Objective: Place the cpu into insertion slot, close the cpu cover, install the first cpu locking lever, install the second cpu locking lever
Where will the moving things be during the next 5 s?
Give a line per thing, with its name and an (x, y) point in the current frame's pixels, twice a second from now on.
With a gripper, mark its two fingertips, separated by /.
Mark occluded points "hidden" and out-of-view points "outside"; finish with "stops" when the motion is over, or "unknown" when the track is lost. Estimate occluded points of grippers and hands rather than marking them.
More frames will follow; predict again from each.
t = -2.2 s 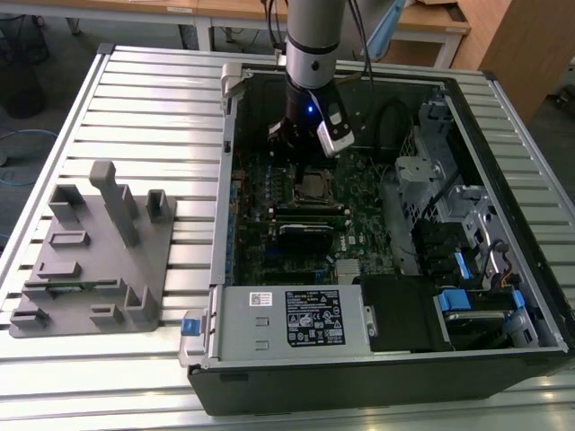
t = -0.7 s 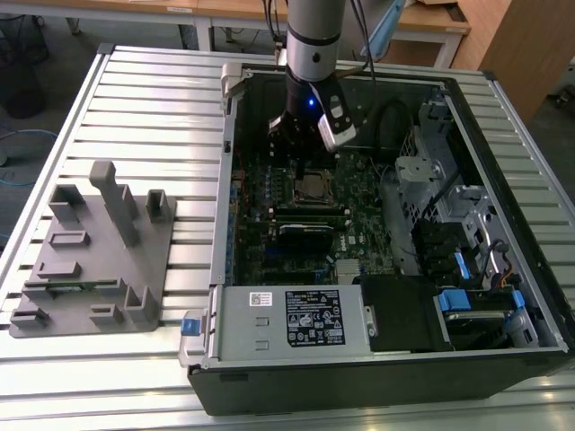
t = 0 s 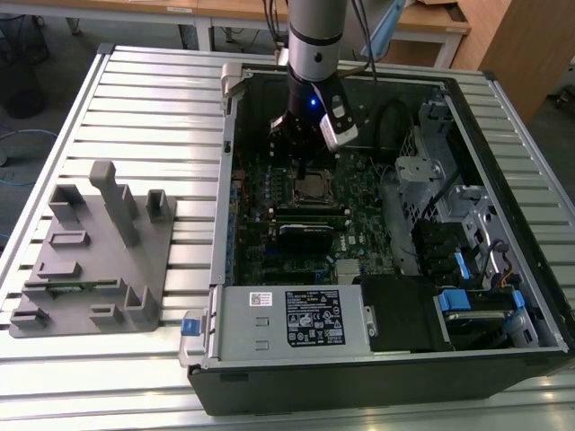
black robot gripper: (299, 180)/(303, 180) (302, 180)/(306, 180) (305, 180)/(309, 180) (312, 180)/(315, 180) (315, 180)/(319, 180) stops

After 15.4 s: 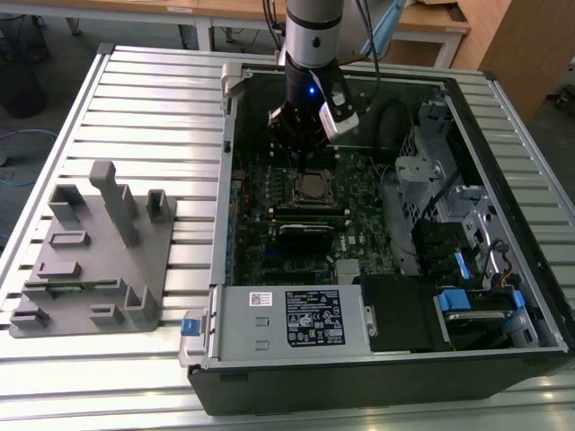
black robot gripper: (299, 173)/(303, 173) (299, 173)/(303, 173) (299, 172)/(303, 172) (299, 171)/(303, 171) (299, 169)/(303, 169) (300, 167)/(304, 167) (300, 165)/(304, 165) (301, 163)/(305, 163) (299, 163)/(302, 163) stops

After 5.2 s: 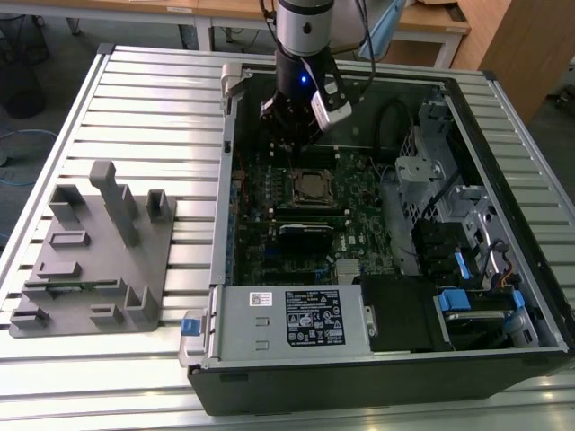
black robot gripper: (294, 163)/(297, 163) (294, 160)/(298, 160) (294, 159)/(297, 159) (292, 158)/(296, 158) (289, 158)/(293, 158) (287, 158)/(291, 158) (287, 158)/(291, 158) (287, 158)/(291, 158) (286, 157)/(290, 157) (282, 157)/(286, 157) (279, 156)/(282, 156)

